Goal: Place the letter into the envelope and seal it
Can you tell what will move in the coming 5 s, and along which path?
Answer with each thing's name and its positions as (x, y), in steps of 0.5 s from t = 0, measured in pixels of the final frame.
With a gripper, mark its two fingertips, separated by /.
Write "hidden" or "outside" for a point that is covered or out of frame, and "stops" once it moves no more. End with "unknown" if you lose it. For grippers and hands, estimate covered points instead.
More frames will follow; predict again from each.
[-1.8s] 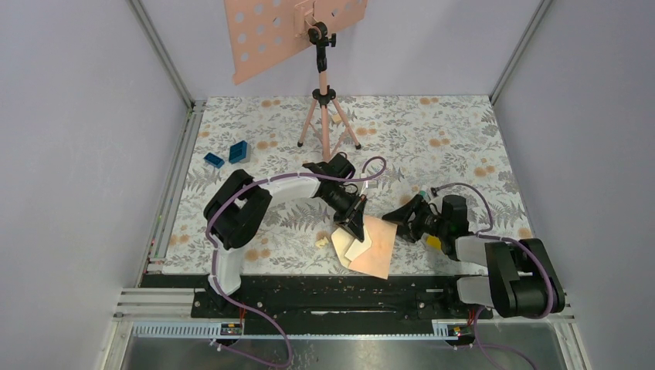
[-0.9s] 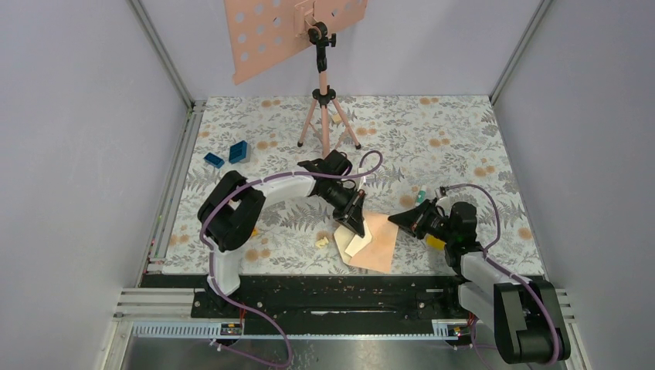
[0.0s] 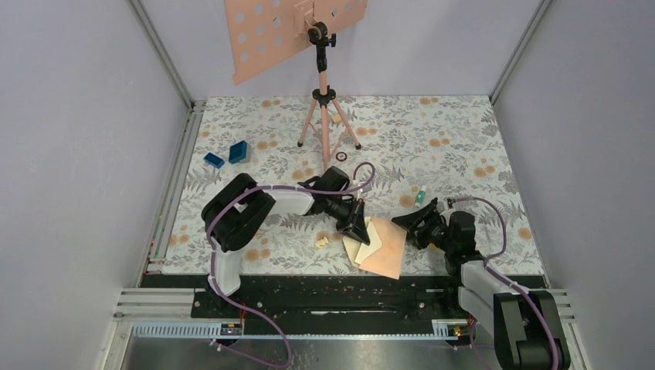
peach envelope: (378, 246) (376, 249) (376, 249) (377, 250) (375, 249) (372, 248) (371, 247) (369, 245) (365, 240) stops
robot's left gripper: (370, 243)/(370, 243) (363, 245)/(371, 244) (363, 244)/(364, 244) (368, 247)/(369, 247) (372, 245)/(372, 245) (364, 242)/(369, 242) (344, 228)/(352, 228) (331, 228)/(343, 228) (340, 228)/(352, 228) (332, 211)/(346, 211) (329, 212)/(343, 213)
robot's right gripper: (393, 218)/(398, 229) (398, 234)/(408, 245) (403, 247)/(404, 248) (401, 249)/(401, 249) (399, 249)/(399, 249) (404, 248)/(404, 249) (396, 246)/(397, 246) (390, 246)/(391, 247) (387, 235)/(388, 235) (420, 194)/(439, 205) (413, 197)/(427, 203)

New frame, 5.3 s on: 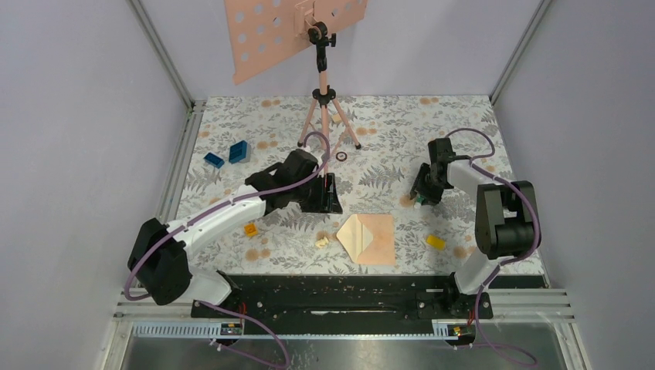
green and white glue stick: (420, 197) (401, 206) (382, 215) (376, 214) (376, 214) (375, 215) (373, 200) (370, 177) (372, 172) stops
robot's left gripper: (328, 211)/(342, 211) (329, 204)/(344, 204) (352, 206)/(367, 205) (368, 216)/(379, 213) (374, 216)/(382, 213) (375, 213)/(381, 211) (376, 214)/(379, 213) (377, 172)/(378, 171) (381, 167)/(380, 167) stops
robot's right gripper: (412, 198)/(422, 203) (409, 197)/(409, 197) (380, 225)/(380, 225) (375, 220)/(375, 220) (375, 221)/(375, 221) (374, 221)/(374, 221) (370, 221)/(379, 222) (368, 201)/(368, 205) (377, 193)/(366, 192) (376, 194)/(368, 193) (373, 191)/(362, 190)

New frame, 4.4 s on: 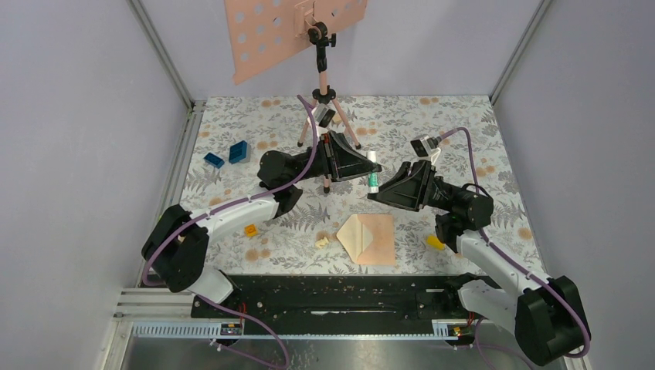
green and white glue stick: (372, 173) (372, 169) (370, 167) (360, 172) hidden hidden hidden (351, 175) (351, 180) (353, 185) (348, 184)
robot's left gripper: (381, 166)/(379, 166) (381, 166)/(379, 166) (376, 160)/(378, 159) (363, 170)/(367, 168) (361, 172)/(364, 170) (359, 171)/(363, 169) (365, 172)/(367, 171) (363, 169)/(361, 170) (356, 178)/(352, 180) stops
robot's right gripper: (376, 194)/(369, 194) (372, 191)/(364, 191) (378, 189)/(385, 185) (361, 201)/(382, 196) (355, 193)/(370, 189) (353, 189)/(359, 187) (356, 192)/(362, 190) (351, 192)/(353, 188) (341, 205)/(339, 202) (346, 206)/(346, 202) (343, 211)/(345, 199)

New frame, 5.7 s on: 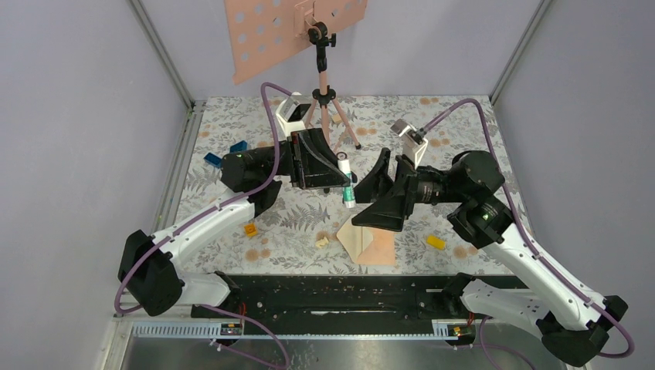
green and white glue stick: (347, 184) (345, 178) (346, 178) (349, 186) (355, 210) (375, 222) (379, 218) (380, 217) (377, 218) stops
robot's left gripper: (356, 178)/(351, 180) (354, 175)/(350, 177) (362, 166)/(347, 174) (360, 163)/(358, 164) (361, 136)/(360, 137) (350, 172)/(352, 171) (314, 201)/(318, 199) (301, 194)/(306, 193) (297, 202)/(303, 201) stops
robot's right gripper: (351, 218)/(343, 198) (336, 195)/(334, 193) (338, 196)/(336, 193) (337, 194)/(336, 192) (348, 225)/(348, 223) (371, 237)/(373, 234) stops

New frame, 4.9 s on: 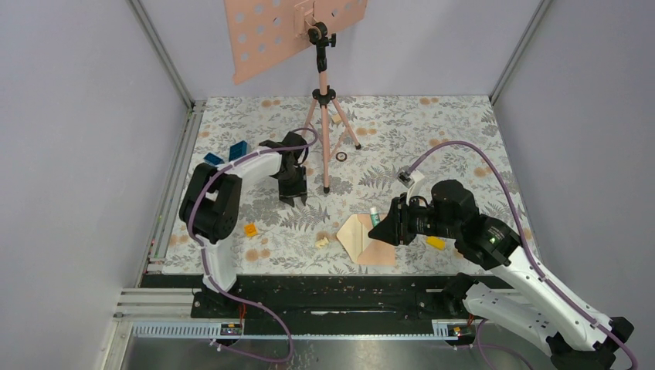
green and white glue stick: (375, 219) (375, 219) (379, 212) (373, 203) (370, 199) (368, 177) (367, 169) stops
robot's left gripper: (295, 205)/(304, 204) (312, 212)/(320, 211) (352, 197)/(360, 202) (374, 193)/(377, 199) (381, 191)/(382, 193) (376, 160)/(377, 160) (372, 157)/(374, 157) (373, 157)/(375, 157) (372, 161)/(377, 160) (373, 164)/(374, 163) (373, 162)/(371, 163)
robot's right gripper: (369, 232)/(372, 230) (369, 232)/(372, 230) (377, 226)/(380, 222) (363, 214)/(365, 211) (363, 211)/(366, 206) (373, 206)/(397, 187) (358, 188)/(380, 177) (364, 179)/(367, 178) (365, 180)/(368, 179) (353, 186)/(378, 176) (347, 209)/(364, 191)

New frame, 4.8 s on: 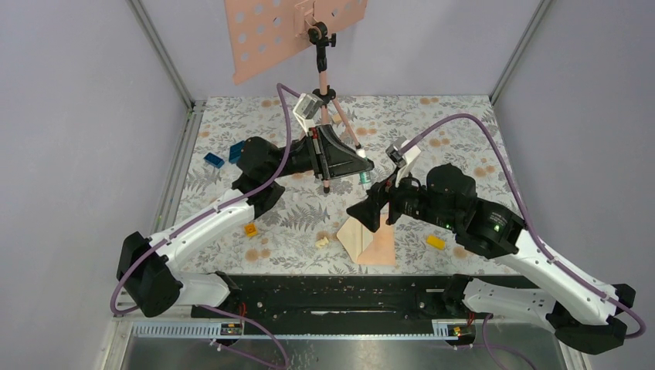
green and white glue stick: (363, 170) (362, 166) (352, 160) hidden (346, 163) (347, 169) (344, 176) (339, 184) (340, 188) (345, 188) (346, 188)
robot's left gripper: (373, 162)/(372, 164) (371, 157)/(371, 158) (353, 150)/(355, 149) (352, 152)/(355, 151) (351, 151)/(353, 150) (358, 163)/(359, 164) (356, 170)/(352, 174) (354, 177)/(349, 180) (354, 189)/(348, 192) stops
robot's right gripper: (347, 208)/(366, 191) (356, 193)/(378, 175) (342, 184)/(367, 171) (340, 178)/(357, 169) (347, 172)/(350, 170) (351, 184)/(353, 182) (339, 196)/(338, 193) (346, 209)/(348, 192) (355, 226)/(357, 198) (334, 209)/(330, 189) (335, 202)/(333, 196)

